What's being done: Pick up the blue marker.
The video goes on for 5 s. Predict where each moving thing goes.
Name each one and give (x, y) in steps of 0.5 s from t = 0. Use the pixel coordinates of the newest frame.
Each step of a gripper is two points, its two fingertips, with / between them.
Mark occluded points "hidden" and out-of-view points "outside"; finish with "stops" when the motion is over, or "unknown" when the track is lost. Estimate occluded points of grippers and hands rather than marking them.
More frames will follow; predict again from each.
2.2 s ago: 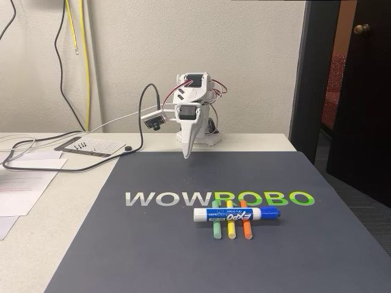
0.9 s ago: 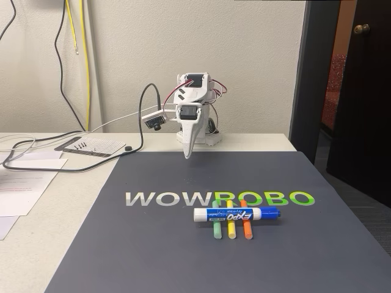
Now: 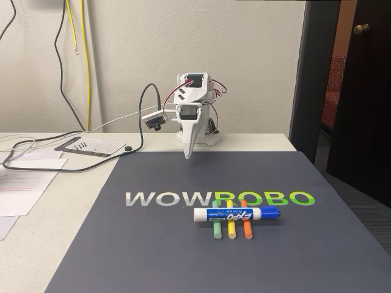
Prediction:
gripper: (186, 158)/(186, 158) (190, 153)/(190, 153) (194, 133)/(194, 133) (203, 117)/(203, 117) (214, 122)/(214, 122) (217, 152)/(217, 152) (215, 178)/(215, 179) (217, 196)/(220, 200) (214, 205)/(219, 212) (214, 210)/(220, 217) (215, 211)/(219, 216)

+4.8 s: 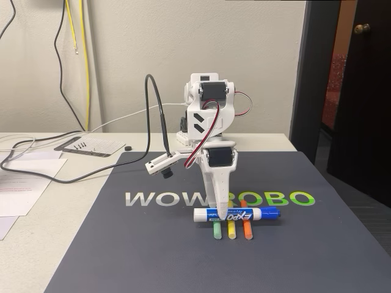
blue Expo marker: (237, 214) (232, 209) (234, 209) (234, 180) (229, 107) (221, 64) (213, 23) (209, 28) (207, 68) (208, 90) (211, 103)
gripper: (214, 211)/(220, 218) (217, 211)/(219, 214) (219, 209)/(220, 211) (218, 182)/(219, 183) (211, 118)/(211, 116) (199, 49)/(198, 44) (194, 15)/(193, 8) (194, 37)/(193, 32) (191, 87)/(190, 83) (189, 103)/(189, 99) (198, 108)/(198, 104)

